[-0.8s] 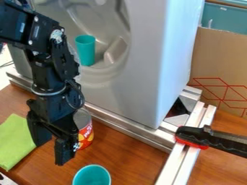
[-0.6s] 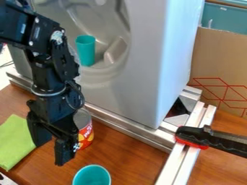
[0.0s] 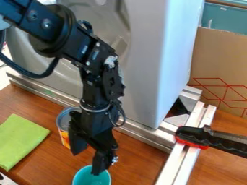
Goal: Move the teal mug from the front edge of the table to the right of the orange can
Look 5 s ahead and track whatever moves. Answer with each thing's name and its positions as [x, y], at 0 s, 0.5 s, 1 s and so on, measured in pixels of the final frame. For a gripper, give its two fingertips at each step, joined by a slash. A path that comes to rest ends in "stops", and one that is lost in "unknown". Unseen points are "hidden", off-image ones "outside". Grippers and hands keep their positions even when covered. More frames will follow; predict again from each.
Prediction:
teal mug: [92, 183] [92, 183] [94, 183] [95, 183] [97, 181] [103, 176] [114, 169] [124, 162] [128, 159] [124, 161] [124, 161]
black robot gripper: [78, 153]/[98, 173] [81, 164]/[99, 184] [81, 172]/[97, 184] [81, 174]/[94, 183] [82, 174]/[89, 179] [88, 169]/[94, 174] [99, 162]/[105, 167] [109, 155]/[115, 160] [109, 150]/[120, 158] [85, 148]/[108, 165] [49, 137]/[70, 162]

